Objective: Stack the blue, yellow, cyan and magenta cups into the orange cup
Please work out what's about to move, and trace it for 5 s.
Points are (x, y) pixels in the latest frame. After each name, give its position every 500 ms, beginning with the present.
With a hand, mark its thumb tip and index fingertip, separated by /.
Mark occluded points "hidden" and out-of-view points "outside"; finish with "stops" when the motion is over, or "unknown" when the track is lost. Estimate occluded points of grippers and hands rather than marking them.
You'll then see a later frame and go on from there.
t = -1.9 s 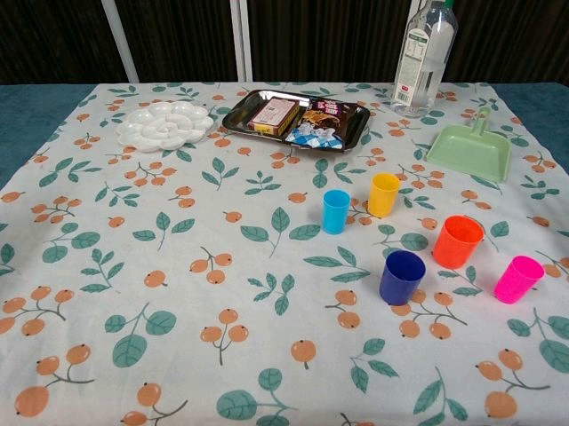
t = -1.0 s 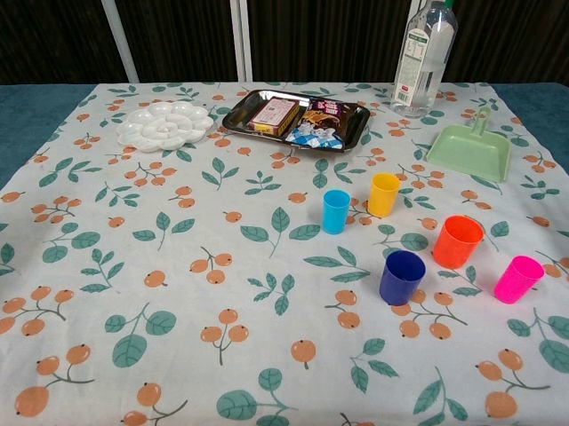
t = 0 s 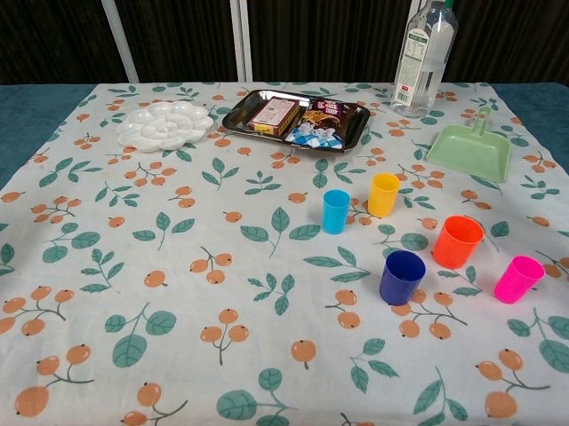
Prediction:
dark blue cup: (402, 278) (402, 278) (402, 278) (402, 278) (402, 278) (402, 278) (402, 278) (403, 276) (406, 265) (439, 212) (462, 200)
silver and black robot hand: outside (567, 146)/(510, 75) (498, 233)/(420, 163) (437, 265)/(374, 208) (417, 270)/(366, 225) (424, 283)/(376, 241) (425, 285)/(383, 247) (425, 286)/(392, 255) (424, 275)/(396, 245) (457, 218)/(429, 191) (481, 202)/(451, 178)

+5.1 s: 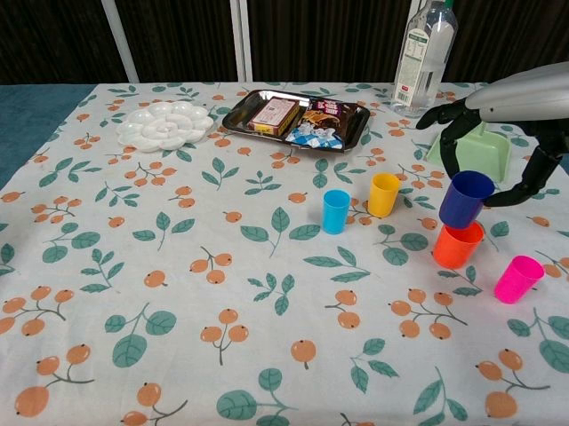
dark blue cup: (466, 200) (476, 206) (477, 213) (470, 220) (459, 241) stops
silver and black robot hand: (485, 201)/(454, 178) (493, 208)/(464, 185) (495, 215)/(465, 193) (488, 219)/(453, 191) (485, 220)/(419, 163) (462, 154)/(406, 98) (396, 159)/(356, 127) (402, 188)/(367, 156) (401, 199)/(372, 172) (398, 203)/(376, 179) (396, 202)/(380, 181)

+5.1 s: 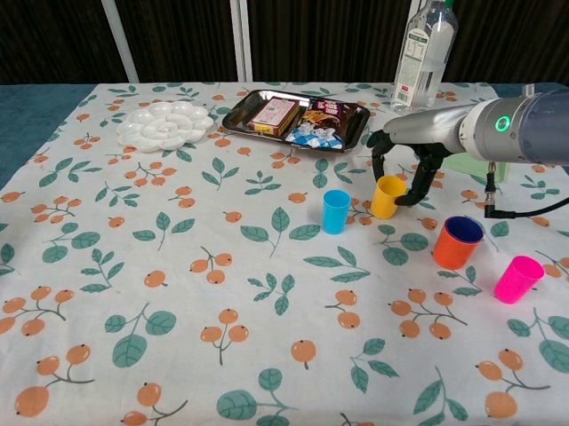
yellow cup: (388, 197) (390, 186) (433, 156) (499, 176) (489, 197) (476, 205) (477, 214) (469, 228) (461, 239) stops
silver and black robot hand: (396, 201)/(380, 181) (398, 190)/(383, 170) (444, 161)/(424, 140) (516, 182)/(488, 161) (507, 204)/(477, 182) (492, 212)/(465, 190) (492, 221)/(466, 199) (485, 215)/(441, 172) (452, 197)/(394, 141) (391, 190)/(345, 151) (355, 203)/(321, 173)

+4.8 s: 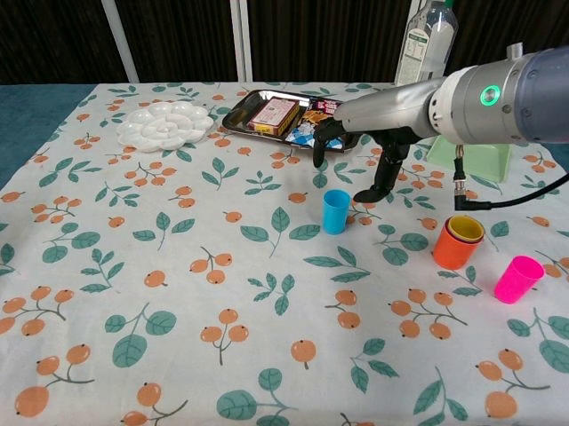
cyan cup: (336, 211) (336, 211) (336, 211) (338, 214) (338, 211) (346, 197) (437, 172) (489, 199) (484, 201) (479, 206) (476, 212)
silver and black robot hand: (354, 198)/(317, 166) (356, 209)/(327, 185) (355, 216)/(332, 193) (350, 217)/(333, 195) (350, 212)/(333, 192) (357, 197)/(341, 178) (453, 170)/(432, 152) (513, 195)/(483, 178) (506, 197)/(477, 181) (501, 203)/(472, 186) (496, 209)/(469, 192)

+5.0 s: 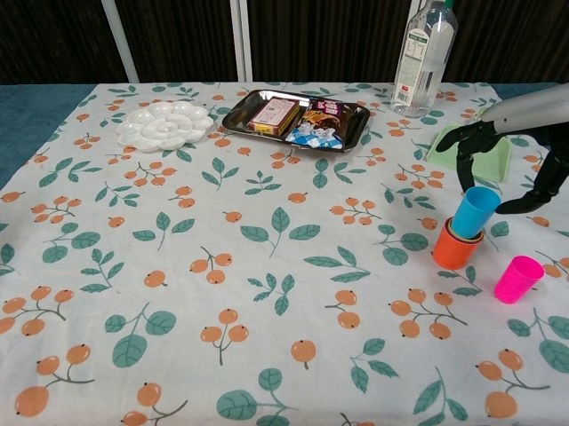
cyan cup: (476, 212) (473, 216) (461, 237) stops
magenta cup: (518, 280) (518, 280) (518, 280) (518, 280) (518, 280) (518, 280) (518, 280) (518, 280) (518, 280) (520, 269) (528, 216)
silver and black robot hand: (496, 209)/(469, 192) (494, 213)/(467, 196) (501, 201)/(437, 152) (549, 251)/(504, 202) (567, 278)/(523, 232) (560, 284)/(511, 246) (544, 285)/(502, 254) (535, 283)/(500, 257) (533, 282)/(505, 261) (533, 272)/(509, 252) (543, 217)/(518, 197)

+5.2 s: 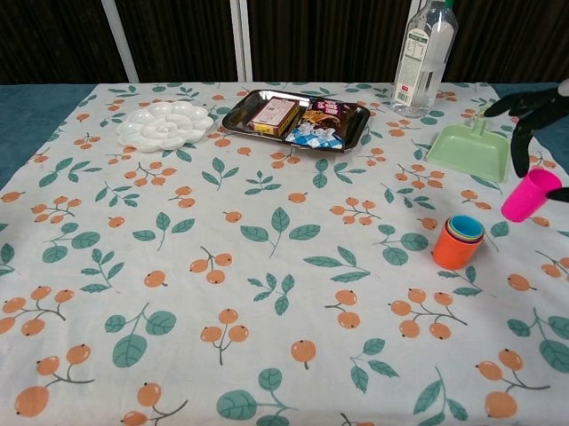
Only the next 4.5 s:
magenta cup: (531, 195) (486, 183) (480, 191) (481, 201) (479, 208) (471, 221) (462, 236) stops
silver and black robot hand: (547, 194)/(522, 176) (502, 179)/(476, 163) (493, 188)/(469, 173) (494, 198)/(471, 183) (491, 205)/(469, 190) (490, 214)/(452, 180) (503, 193)/(445, 124) (520, 151)/(469, 73) outside outside

